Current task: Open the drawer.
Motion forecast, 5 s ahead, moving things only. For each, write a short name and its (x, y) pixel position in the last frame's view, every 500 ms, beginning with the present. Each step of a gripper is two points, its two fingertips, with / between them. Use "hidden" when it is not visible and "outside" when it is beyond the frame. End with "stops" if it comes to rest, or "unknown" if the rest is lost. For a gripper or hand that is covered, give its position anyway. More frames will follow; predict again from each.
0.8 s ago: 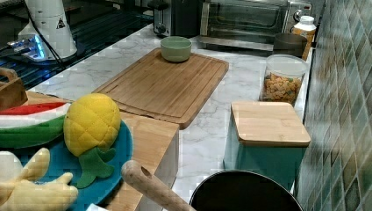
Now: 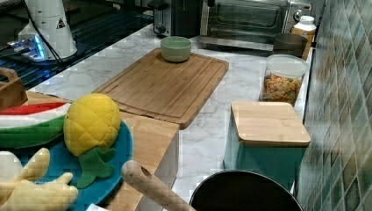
wooden drawer with black handle: hidden hidden hidden hidden hidden hidden hidden hidden hidden (83, 143) (99, 119)
black robot gripper: outside (159, 40)/(164, 42) (123, 63)/(140, 59) (89, 85)/(118, 75) (105, 73)/(135, 69) (96, 93)/(125, 89) (86, 113)/(115, 110) (86, 120)/(113, 116) (91, 118)/(117, 114) (99, 111)/(127, 109) (122, 90)/(142, 88)

